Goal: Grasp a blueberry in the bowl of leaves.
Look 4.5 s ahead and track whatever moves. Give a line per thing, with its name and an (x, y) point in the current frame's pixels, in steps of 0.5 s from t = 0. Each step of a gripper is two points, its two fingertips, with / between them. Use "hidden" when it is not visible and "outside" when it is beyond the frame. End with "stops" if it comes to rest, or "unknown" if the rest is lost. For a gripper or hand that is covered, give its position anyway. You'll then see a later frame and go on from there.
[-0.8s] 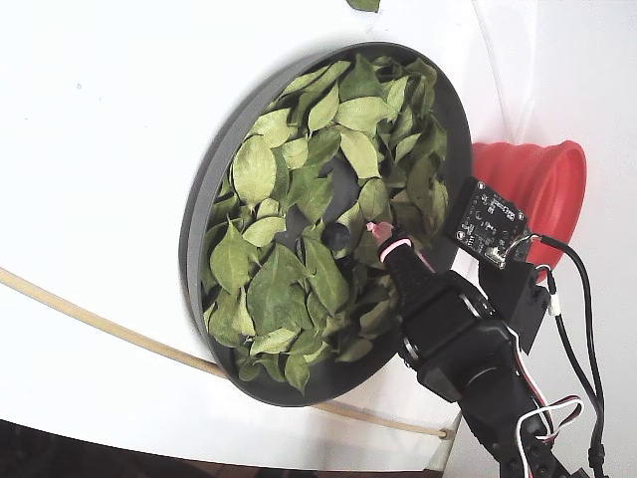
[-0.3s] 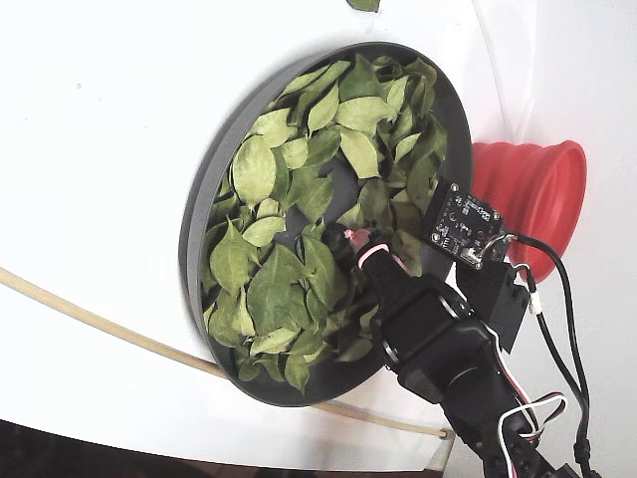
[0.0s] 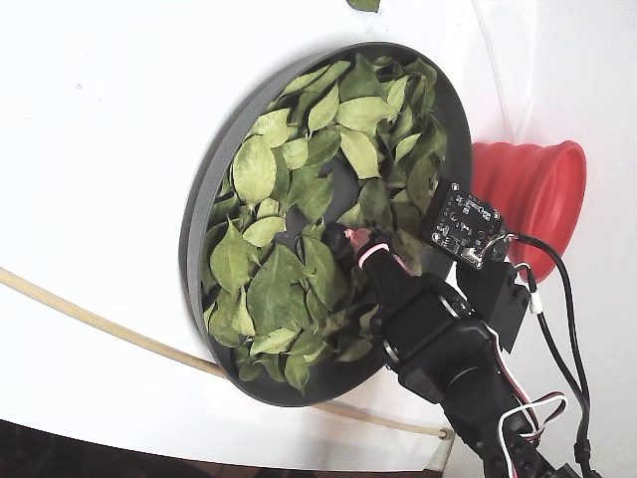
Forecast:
black gripper with pink fingertips: (347, 233)/(362, 240) (339, 225)/(356, 235) (332, 225)/(351, 234) (325, 224)/(345, 233) (315, 227)/(337, 236) (309, 227)/(332, 237) (313, 224)/(333, 234) (317, 221)/(333, 231) (317, 222)/(333, 232) (325, 221)/(341, 230)

